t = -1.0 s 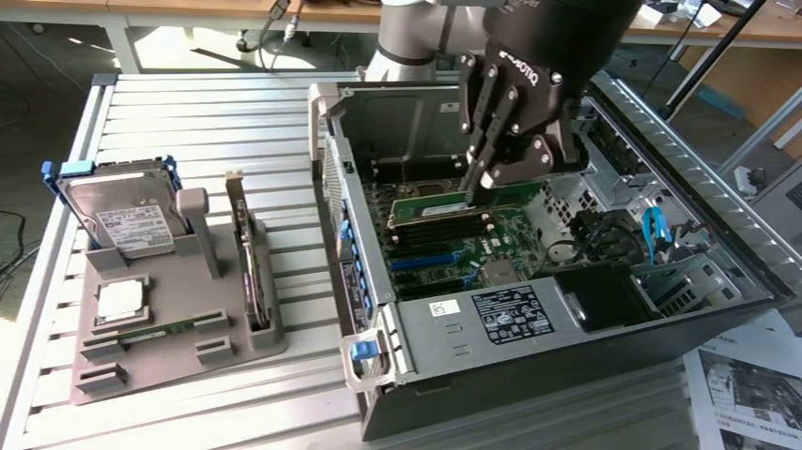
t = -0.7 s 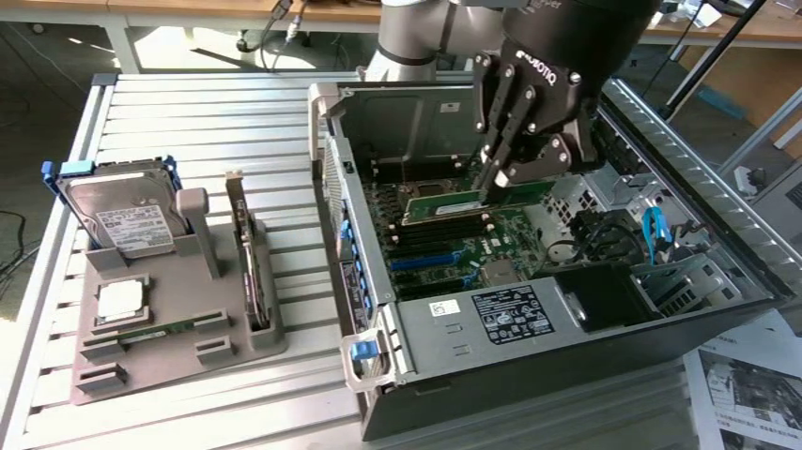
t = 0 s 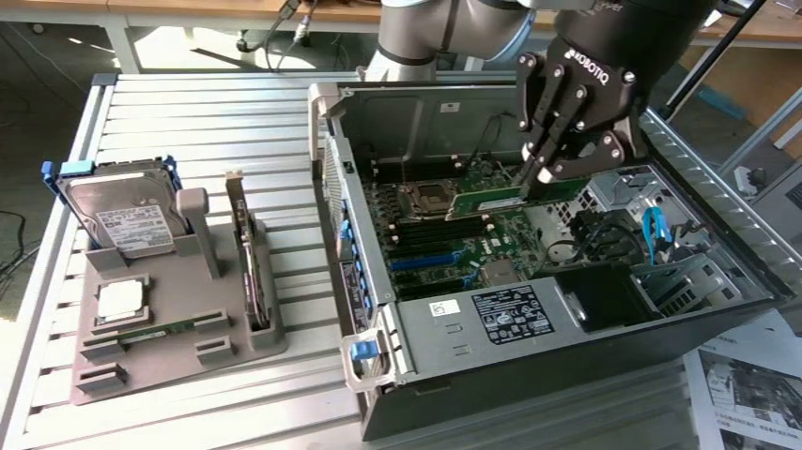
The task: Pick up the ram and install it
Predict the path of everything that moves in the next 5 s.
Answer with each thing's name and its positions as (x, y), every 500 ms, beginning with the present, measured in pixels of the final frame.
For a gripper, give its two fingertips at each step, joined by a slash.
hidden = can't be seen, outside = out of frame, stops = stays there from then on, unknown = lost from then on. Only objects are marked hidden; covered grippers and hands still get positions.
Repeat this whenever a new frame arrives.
green RAM stick: (518, 199) (542, 197) (557, 193) (567, 182) (559, 163) (556, 153) (554, 149) (554, 148) (554, 148) (552, 151) (549, 157)
gripper: (531, 188)/(533, 190) (554, 185)/(556, 188) (575, 183)/(577, 185) (578, 171)/(580, 173) (569, 153)/(571, 155) (563, 138)/(565, 140) (562, 136)/(564, 138) (562, 136)/(564, 138) (562, 136)/(564, 138) (561, 138)/(563, 140) (556, 147)/(558, 149)

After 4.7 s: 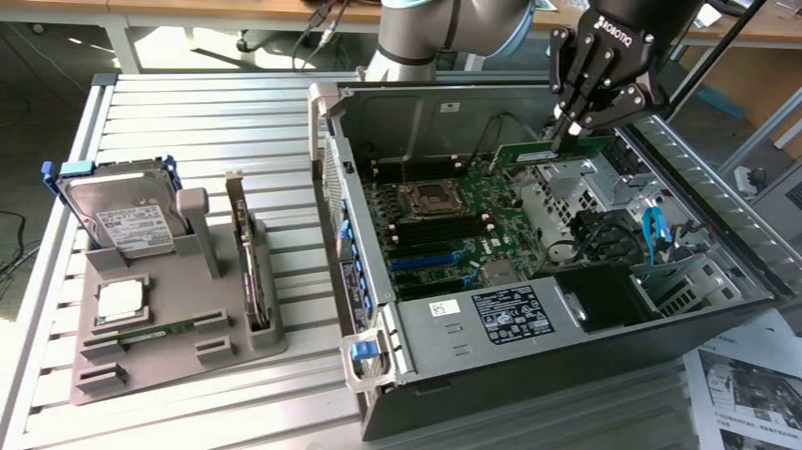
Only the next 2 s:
green RAM stick: (551, 153) (547, 160) (542, 168) (538, 176) (535, 181)
gripper: (560, 141)/(561, 143) (554, 151)/(555, 153) (549, 159)/(551, 161) (545, 166)/(547, 168) (540, 175)/(542, 177)

